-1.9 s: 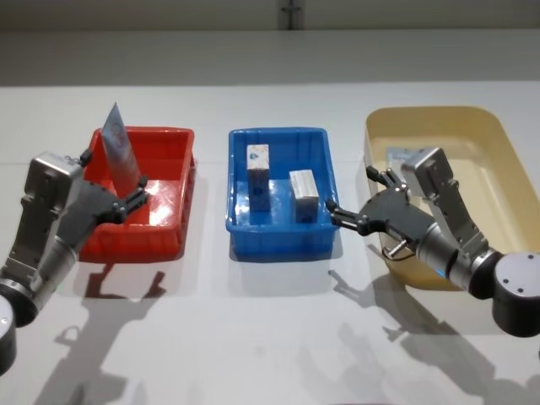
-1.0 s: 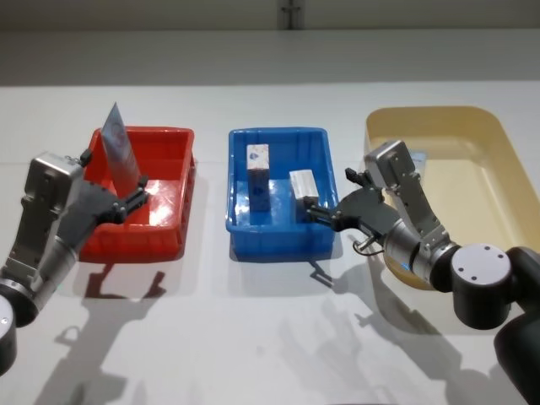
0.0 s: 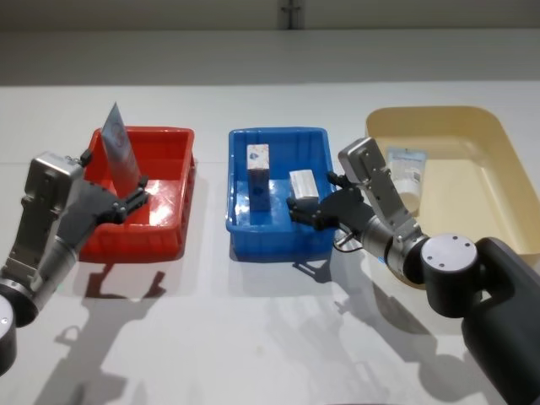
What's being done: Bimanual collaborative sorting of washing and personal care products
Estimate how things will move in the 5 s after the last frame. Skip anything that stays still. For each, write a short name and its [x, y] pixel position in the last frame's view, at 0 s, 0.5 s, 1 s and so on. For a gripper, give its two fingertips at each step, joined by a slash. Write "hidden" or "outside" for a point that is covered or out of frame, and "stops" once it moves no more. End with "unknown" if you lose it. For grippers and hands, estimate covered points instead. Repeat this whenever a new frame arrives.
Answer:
small white soap box: [304, 197] [304, 197] [304, 197] [302, 196] [300, 195] [299, 194] [302, 183] [321, 152] [358, 130] [399, 121] [431, 135]
right gripper: [290, 202]/[331, 175] [286, 202]/[327, 178] [282, 203]/[322, 179] [282, 202]/[318, 181] [286, 199]/[314, 183] [289, 197]/[310, 185] [295, 188]/[316, 174] [313, 157]/[336, 143] [349, 135]/[374, 122] [389, 124]/[416, 113] [420, 135]/[448, 126]

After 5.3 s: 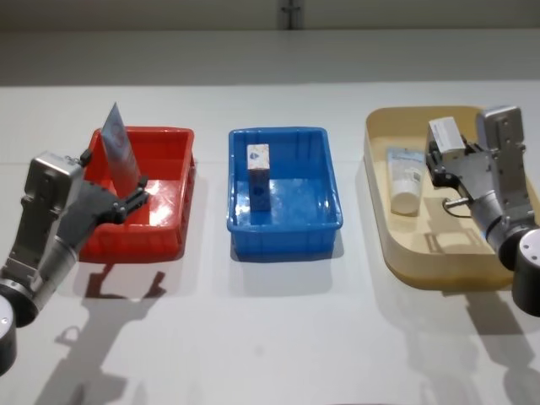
small white soap box: [444, 150] [449, 170] [448, 181] [447, 186] [442, 194] [440, 198] stops
right gripper: [433, 149]/[460, 141] [438, 167]/[465, 161] [437, 176]/[464, 171] [436, 181]/[463, 177] [430, 181]/[467, 176] [425, 182]/[473, 175] [424, 177]/[477, 168] [430, 167]/[485, 156] [445, 165]/[503, 153] [443, 161]/[502, 146] [437, 157]/[495, 137]

